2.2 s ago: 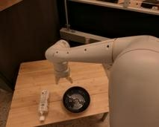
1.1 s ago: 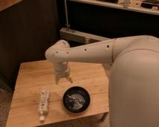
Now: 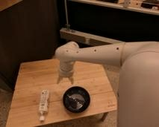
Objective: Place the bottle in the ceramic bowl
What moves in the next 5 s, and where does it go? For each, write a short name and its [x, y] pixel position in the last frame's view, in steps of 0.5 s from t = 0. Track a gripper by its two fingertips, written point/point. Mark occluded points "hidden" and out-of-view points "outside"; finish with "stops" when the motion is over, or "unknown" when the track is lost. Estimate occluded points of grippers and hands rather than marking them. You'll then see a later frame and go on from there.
robot's right gripper: [57, 82]/[72, 81] [52, 83]/[66, 85] [38, 86]/[53, 86] [34, 85]/[49, 84] [41, 93]/[56, 91] [41, 94]/[55, 96] [34, 96]/[49, 97] [34, 99]/[50, 98] [36, 101]/[52, 100] [34, 101]/[49, 100] [35, 102]/[50, 101]

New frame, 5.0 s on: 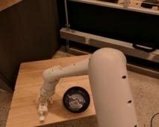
clear plastic bottle: [43, 105] [43, 105] [43, 105] [43, 105] [42, 106] [40, 106] [42, 106] [44, 106] [44, 107] [47, 103] [49, 100]
robot's right gripper: [35, 102]/[50, 101] [35, 102]/[50, 101] [38, 102]/[46, 102] [40, 103]/[45, 102] [40, 104]/[45, 103] [40, 104]/[46, 103] [43, 103]/[44, 103] [45, 104]/[46, 103] [46, 104]/[47, 104] [49, 100]/[50, 100] [51, 96]/[52, 96]

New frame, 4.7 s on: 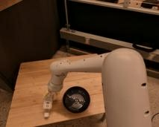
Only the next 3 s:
clear plastic bottle: [48, 101] [50, 99] [55, 96] [69, 89] [75, 88] [75, 90] [75, 91]
robot's right gripper: [50, 98]/[51, 98] [52, 95]/[53, 95] [55, 93]/[57, 93] [72, 86]/[73, 86] [75, 85]/[83, 86] [68, 88]/[82, 87] [68, 88]/[82, 88]

